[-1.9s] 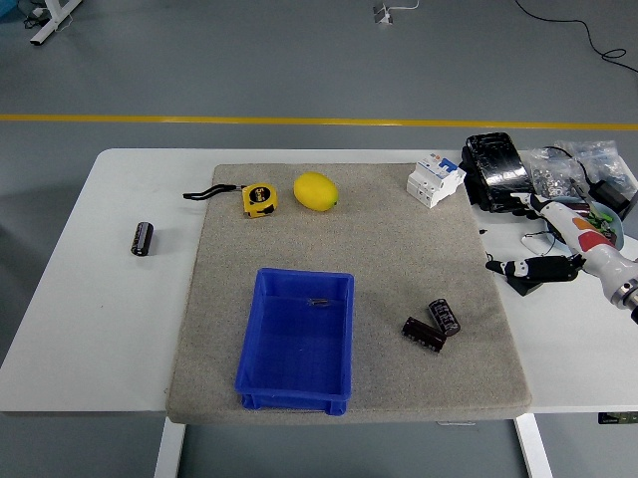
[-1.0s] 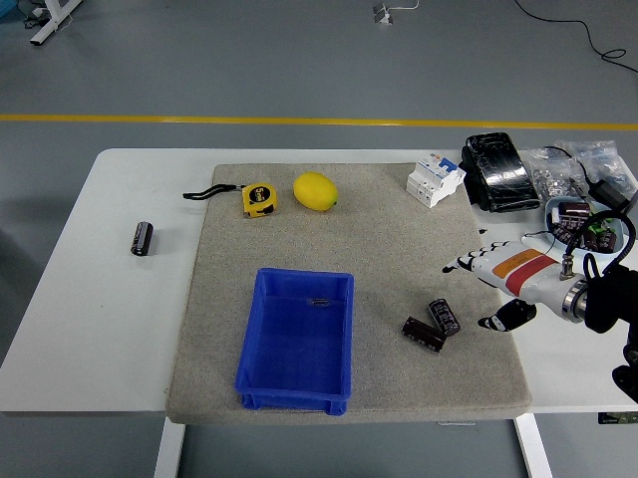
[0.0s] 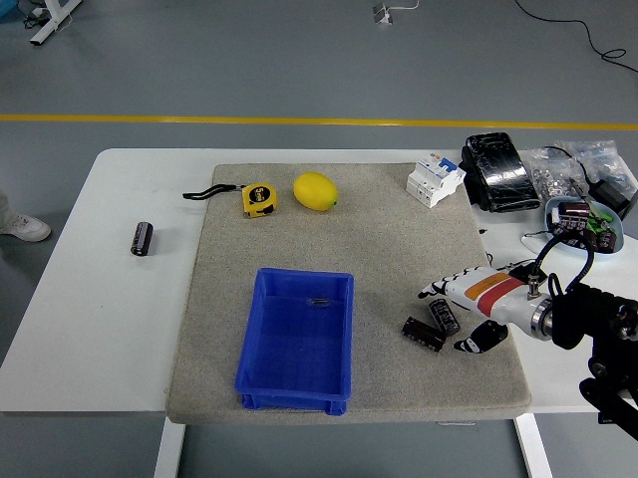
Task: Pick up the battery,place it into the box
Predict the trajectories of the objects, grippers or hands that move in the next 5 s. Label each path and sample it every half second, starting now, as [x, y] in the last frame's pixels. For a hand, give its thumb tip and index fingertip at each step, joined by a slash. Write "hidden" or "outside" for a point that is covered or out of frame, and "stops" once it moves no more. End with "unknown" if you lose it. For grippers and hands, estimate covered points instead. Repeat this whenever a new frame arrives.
black cylindrical battery: [445, 317] [445, 317] [448, 320] [451, 318] [425, 302] [354, 306] [307, 364] [306, 376] [315, 374] stops
white and black robot hand: [455, 346]/[419, 296] [458, 344]/[424, 297] [461, 341]/[432, 302] [463, 336]/[437, 300] [435, 321]/[409, 285] [366, 325]/[338, 288] [325, 362]/[274, 281] [351, 325]/[312, 243] [398, 322]/[376, 261] [401, 338]/[389, 291] [407, 345]/[401, 313]

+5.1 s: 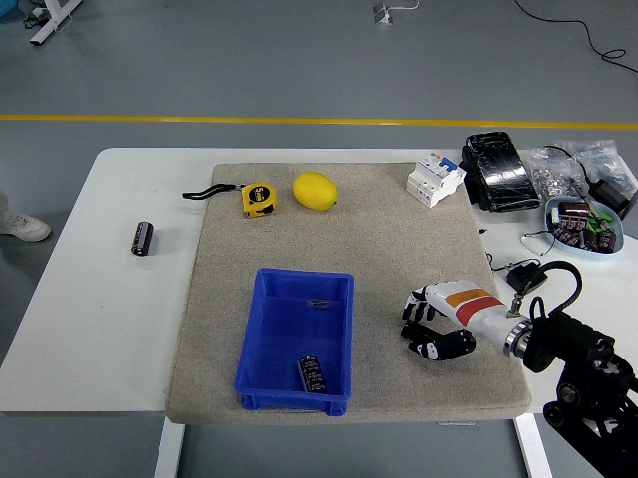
black cylindrical battery: [423, 336] [432, 337] [432, 335] [434, 325] [410, 300] [317, 327] [286, 350] [281, 360] stops
white and black robot hand: [409, 346]/[404, 318] [415, 346]/[413, 323] [415, 341]/[412, 321] [417, 332]/[413, 313] [392, 308]/[388, 288] [305, 343]/[292, 319] [282, 356]/[257, 325] [289, 330]/[263, 290] [344, 267]/[328, 220] [421, 230]/[418, 180] [455, 250]/[476, 209]

